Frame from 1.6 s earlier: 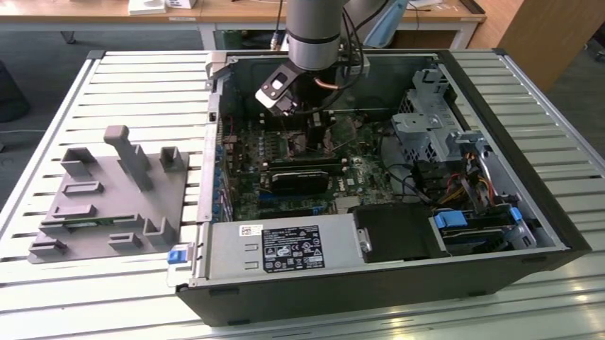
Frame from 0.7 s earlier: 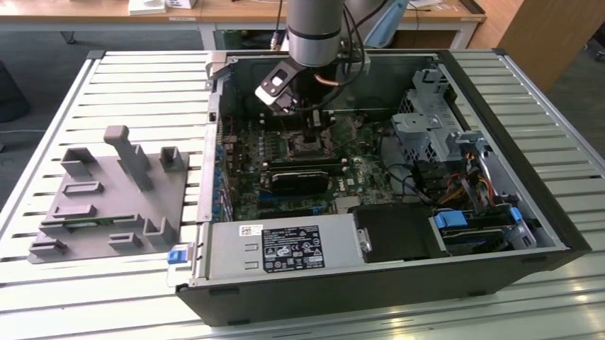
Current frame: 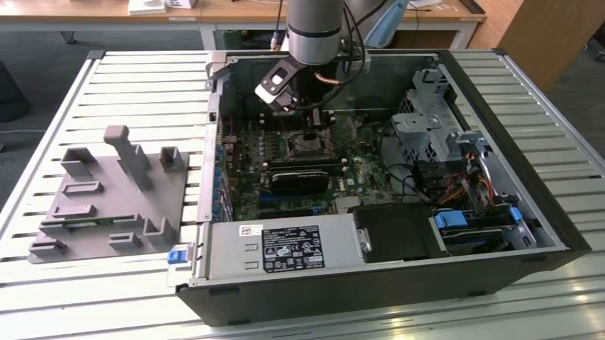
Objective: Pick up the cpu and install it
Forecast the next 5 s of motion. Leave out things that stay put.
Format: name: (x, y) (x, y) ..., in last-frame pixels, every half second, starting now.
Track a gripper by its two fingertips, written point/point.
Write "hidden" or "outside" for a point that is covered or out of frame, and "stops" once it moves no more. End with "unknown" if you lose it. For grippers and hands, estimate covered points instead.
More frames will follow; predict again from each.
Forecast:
gripper: (310, 150)/(310, 150) (310, 150)/(310, 150) (310, 148)/(310, 148) (310, 146)/(310, 146) (310, 144)/(310, 144) (310, 142)/(310, 142) (311, 140)/(311, 140) (311, 136)/(311, 136) (311, 136)/(311, 136) (311, 138)/(311, 137) (318, 137)/(318, 137)

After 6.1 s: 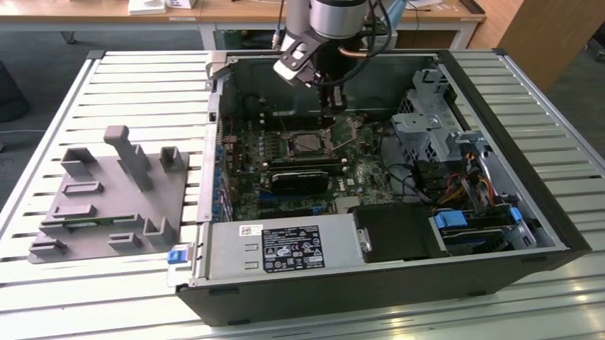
gripper: (327, 135)/(326, 135) (333, 134)/(333, 134) (338, 134)/(338, 133) (344, 133)/(344, 133) (348, 132)/(348, 132) (351, 132)/(351, 131) (352, 132)/(352, 132) (354, 133)/(354, 132) (356, 133)/(356, 132) stops

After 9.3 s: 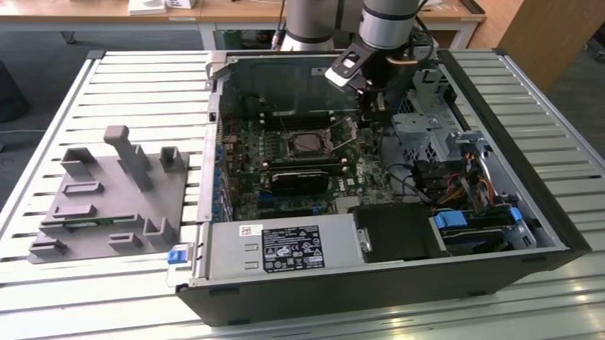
metal CPU socket load plate: (341, 133) (341, 132) (340, 132) (338, 131) (337, 131) (336, 130) (335, 130) (334, 129) (333, 129) stops
gripper: (363, 136)/(363, 136) (363, 136)/(363, 136) (361, 135)/(361, 135) (358, 136)/(358, 135) (356, 136)/(356, 136) (353, 136)/(353, 136) (351, 136)/(351, 136) (349, 136)/(349, 136) (347, 136)/(347, 136) (344, 136)/(344, 136) (341, 137)/(341, 136)

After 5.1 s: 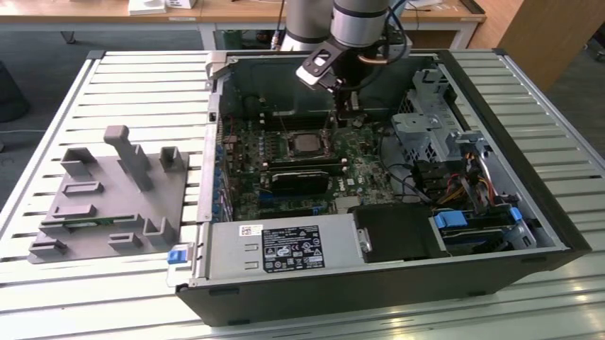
metal CPU socket load plate: (329, 127) (327, 127) (325, 128) (323, 128) (317, 134) (310, 140) stops
gripper: (341, 137)/(341, 136) (338, 137)/(338, 137) (336, 137)/(336, 137) (335, 137)/(335, 137) (333, 138)/(333, 138) (329, 139)/(329, 138) (326, 140)/(326, 139) (324, 142)/(324, 142) (320, 144)/(320, 144) (316, 146)/(316, 145) (313, 147)/(312, 147)

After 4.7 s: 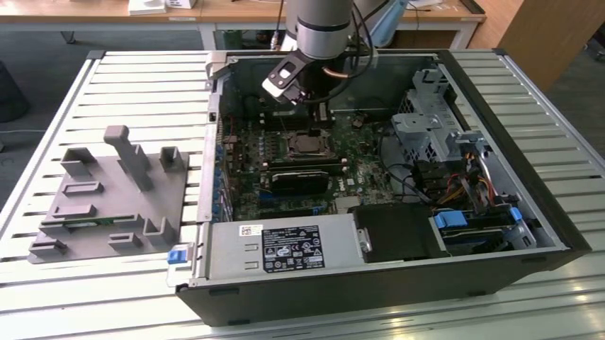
gripper: (315, 146)/(314, 146) (311, 148)/(311, 147) (307, 149)/(307, 149) (304, 150)/(304, 150) stops

